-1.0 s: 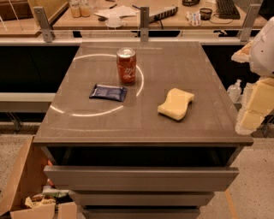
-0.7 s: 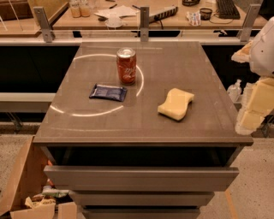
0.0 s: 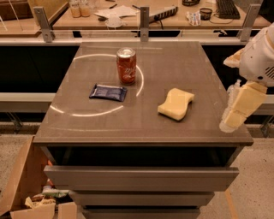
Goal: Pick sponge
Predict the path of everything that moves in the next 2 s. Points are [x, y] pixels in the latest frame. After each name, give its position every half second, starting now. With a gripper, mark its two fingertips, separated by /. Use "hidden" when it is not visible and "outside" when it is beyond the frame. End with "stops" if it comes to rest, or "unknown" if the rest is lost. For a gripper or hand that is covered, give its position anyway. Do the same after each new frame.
yellow sponge: [176, 104] [176, 104] [176, 103] [174, 102] [170, 99]
robot gripper: [226, 128]/[224, 63] [206, 124]/[208, 75] [187, 120]/[191, 87] [173, 116]/[178, 96] [169, 112]/[171, 99]

